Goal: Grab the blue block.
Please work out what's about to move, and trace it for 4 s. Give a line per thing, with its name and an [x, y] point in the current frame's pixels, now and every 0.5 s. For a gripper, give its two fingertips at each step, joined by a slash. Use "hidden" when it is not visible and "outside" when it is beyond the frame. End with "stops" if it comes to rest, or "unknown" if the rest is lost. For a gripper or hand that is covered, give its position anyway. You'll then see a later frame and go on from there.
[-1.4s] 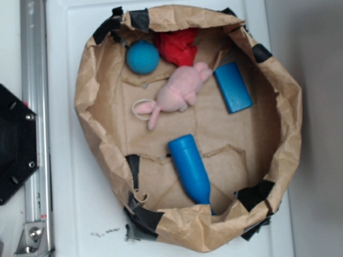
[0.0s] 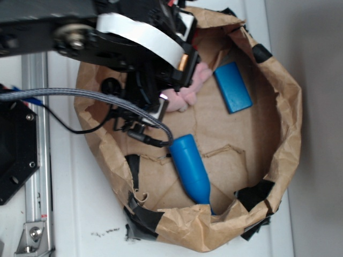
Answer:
blue block: [234, 88] [234, 88] [234, 88] [234, 88] [234, 88] [234, 88] [225, 93] [201, 108] hidden
pink plush bunny: [177, 92] [177, 92] [177, 92] [177, 92] [177, 92] [177, 92] [174, 93] [165, 96] [162, 94]
black robot gripper: [158, 109]/[184, 33] [175, 124]/[209, 54] [194, 121]/[225, 57] [204, 116]/[235, 57] [211, 115]/[240, 60] [219, 114]/[245, 64] [215, 107]/[235, 82] [190, 121]/[211, 97] [181, 134]/[202, 108]

